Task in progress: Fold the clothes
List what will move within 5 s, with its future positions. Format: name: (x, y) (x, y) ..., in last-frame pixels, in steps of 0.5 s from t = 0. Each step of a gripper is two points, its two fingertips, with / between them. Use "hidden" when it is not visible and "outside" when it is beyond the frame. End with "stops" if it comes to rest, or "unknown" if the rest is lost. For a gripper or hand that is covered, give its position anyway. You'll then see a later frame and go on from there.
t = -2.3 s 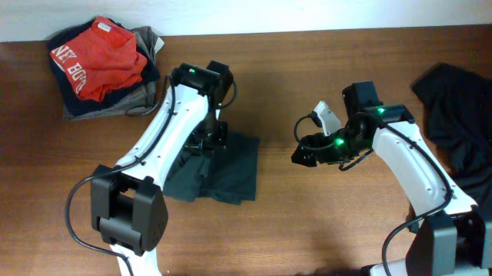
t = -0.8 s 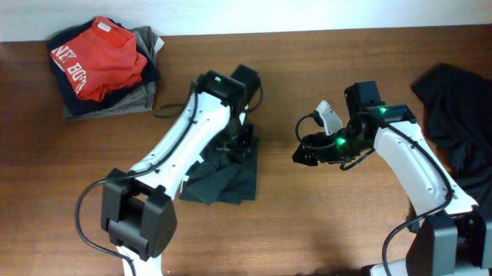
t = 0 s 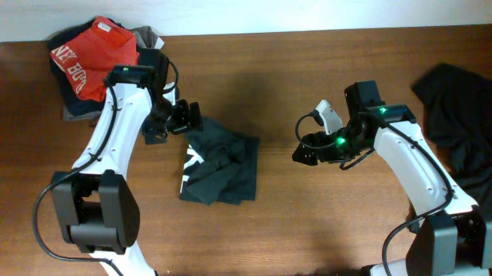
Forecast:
dark Nike T-shirt: (220, 163) (220, 163) (220, 163) (220, 165) (226, 163) (231, 162) stops
robot's left gripper: (166, 139)/(200, 127) (177, 141)/(207, 130) (195, 134)/(199, 133) (214, 133)/(214, 133) (249, 130)/(249, 130) (266, 136)/(271, 135) (246, 138)/(265, 135) (178, 149)/(207, 150) (188, 171)/(214, 173) (223, 184)/(223, 184) (247, 198)/(248, 198)

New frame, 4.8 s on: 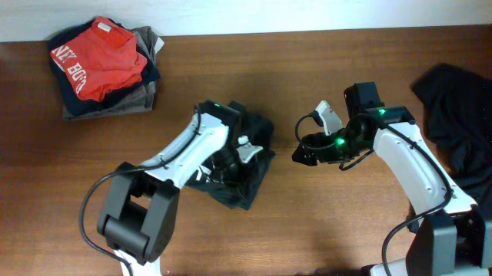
dark Nike T-shirt: (232, 161) (232, 164) (232, 165) (232, 165) (238, 165) (254, 166) stops
robot's left gripper: (246, 196)/(246, 196) (232, 192)/(237, 193) (193, 161)/(220, 158) (165, 158)/(200, 152) (161, 158)/(197, 152) (160, 158)/(196, 151) (161, 162)/(198, 155) (162, 167)/(198, 161) (162, 167)/(198, 161) (167, 159)/(202, 153) (187, 148)/(218, 147)
robot's right gripper: (294, 158)/(315, 156) (293, 150)/(314, 150) (282, 149)/(301, 150) (255, 160)/(271, 159) (271, 168)/(272, 168) (297, 161)/(316, 162) (285, 153)/(293, 153) (271, 203)/(273, 203) (293, 208)/(293, 208) (314, 171)/(339, 177) (308, 168)/(341, 173)

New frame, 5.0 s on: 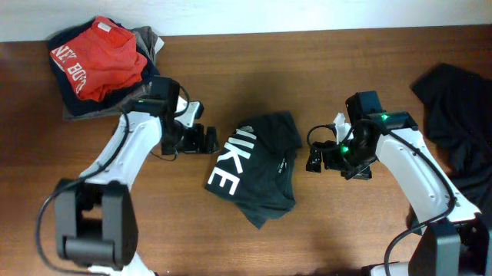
dark Nike T-shirt: (258, 167) (258, 167) (261, 160) (264, 152) (245, 117) (210, 85) (171, 59) (135, 47) (104, 48) (98, 57) (95, 58)
robot's left gripper: (187, 148)/(218, 147) (203, 154)/(229, 156) (233, 158)/(253, 164) (251, 160)/(253, 161) (231, 105)/(234, 106) (194, 86)/(196, 87) (156, 46)/(159, 47) (108, 47)/(111, 47) (76, 51)/(79, 51) (62, 72)/(95, 64) (49, 72)/(82, 58)
robot's right gripper: (308, 168)/(341, 173) (308, 168)/(341, 173) (308, 167)/(341, 172) (308, 167)/(341, 172) (308, 169)/(342, 174) (308, 172)/(341, 177) (309, 175)/(342, 181) stops

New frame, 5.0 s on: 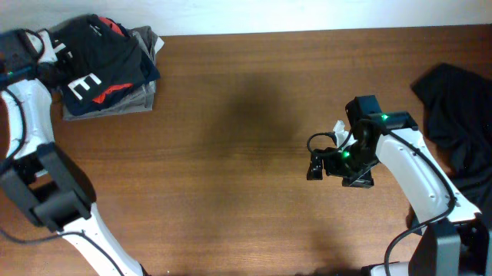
robot's left gripper: (52, 75)/(84, 61) (34, 20)/(34, 20) (66, 64)/(66, 64) (55, 32)/(55, 32) (96, 35)/(98, 34) (94, 39)/(126, 28) (74, 27)/(118, 17) (133, 94)/(179, 98) (146, 179)/(188, 188) (102, 209)/(142, 194) (64, 246)/(99, 220)
robot's right gripper: (309, 177)/(343, 183) (309, 178)/(343, 183) (310, 181)/(344, 187) (310, 181)/(344, 187) (310, 183)/(344, 189) (310, 182)/(344, 188) (315, 176)/(350, 181) (341, 215)/(380, 209) (364, 254)/(408, 241) (369, 224)/(414, 218) (351, 190)/(390, 189)

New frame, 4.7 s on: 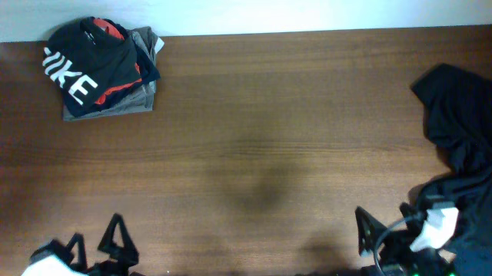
robot's left gripper: (78, 234)/(113, 214) (63, 247)/(97, 221) (63, 247)/(97, 221) (63, 247)/(97, 221) (63, 248)/(96, 221) (62, 248)/(96, 221) (62, 248)/(96, 221) (62, 248)/(96, 221) (62, 248)/(96, 221) (62, 249)/(95, 221) (85, 204)/(124, 186)
robot's right gripper: (357, 205)/(399, 201) (354, 185)/(393, 186) (358, 184)/(397, 187) (358, 184)/(397, 187) (365, 180)/(406, 184) (355, 163)/(394, 164) (349, 164)/(387, 164) stops

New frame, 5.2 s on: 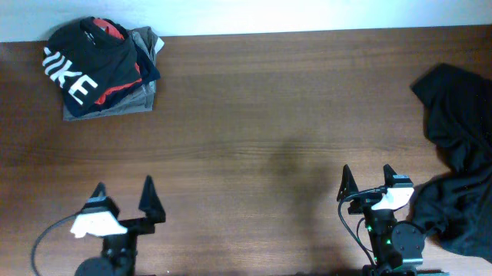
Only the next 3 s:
robot's left gripper: (100, 184)/(143, 176) (112, 172)/(155, 168) (115, 178)/(157, 174) stops

